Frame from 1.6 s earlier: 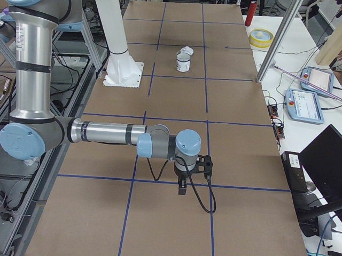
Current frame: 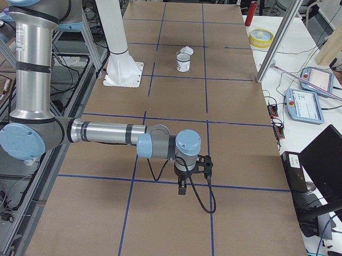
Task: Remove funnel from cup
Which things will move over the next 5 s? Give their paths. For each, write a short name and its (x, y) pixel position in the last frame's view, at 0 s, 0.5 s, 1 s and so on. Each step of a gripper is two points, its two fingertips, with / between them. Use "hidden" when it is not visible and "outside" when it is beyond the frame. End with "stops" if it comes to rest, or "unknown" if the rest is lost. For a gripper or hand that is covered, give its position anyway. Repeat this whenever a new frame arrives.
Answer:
clear glass funnel: (183, 56) (183, 56) (183, 56) (183, 56) (183, 56) (183, 55) (182, 55) (184, 51) (189, 47) (201, 43) (213, 40)
robot's left gripper: outside (206, 9)/(204, 14) (196, 32)/(194, 37) (185, 46)/(183, 52) (183, 51)/(182, 55) (182, 54)/(182, 55) (182, 53)/(182, 53) (184, 48)/(184, 48) (189, 35)/(189, 35) (202, 30)/(202, 30) (216, 32)/(216, 32)

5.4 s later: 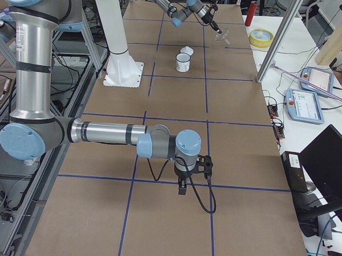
clear glass funnel: (222, 37) (219, 43) (215, 49) stops
robot's left gripper: (219, 36)/(219, 36) (212, 47)/(212, 47) (211, 49)/(211, 49) (212, 49)/(212, 49) (212, 48)/(212, 50) (211, 46)/(212, 50) (208, 41)/(208, 45) (199, 36)/(198, 40) (193, 39)/(192, 44) (189, 43)/(187, 48) (187, 45)/(185, 50)

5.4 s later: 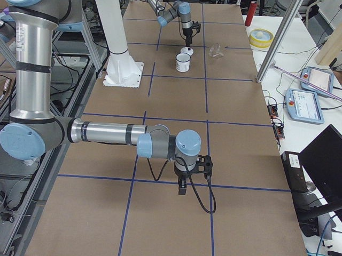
white lid with knob: (187, 51) (187, 51) (187, 51) (187, 51) (187, 51) (187, 51) (187, 51) (187, 50) (187, 46) (190, 36) (189, 38)
robot's left gripper: (190, 46)/(188, 52) (191, 46)/(189, 52) (190, 46)/(189, 52) (189, 47)/(187, 52) (188, 47)/(187, 52) (187, 48)/(186, 52) (186, 49)/(185, 52) (186, 50)/(185, 52) (185, 46)/(185, 48) (189, 31)/(189, 34) (190, 31)/(190, 33)

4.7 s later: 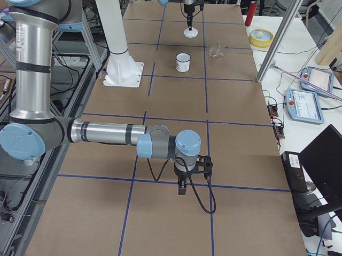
white lid with knob: (191, 33) (188, 41) (184, 49) (184, 51) (183, 53) (183, 55) stops
robot's left gripper: (189, 29)/(189, 31) (189, 35)/(189, 37) (183, 47)/(183, 50) (183, 52)/(183, 55) stops

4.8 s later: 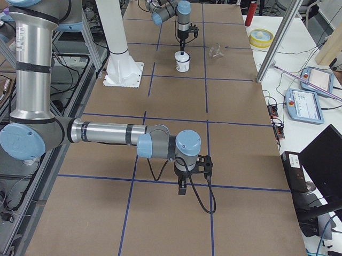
robot's left gripper: (181, 54)/(181, 56) (181, 53)/(181, 56) (182, 53)/(182, 56) (182, 53)/(182, 56) (183, 53)/(182, 56) (183, 50)/(183, 57) (186, 45)/(186, 52) (194, 33)/(193, 39) (205, 14)/(202, 20) outside/(204, 5) outside

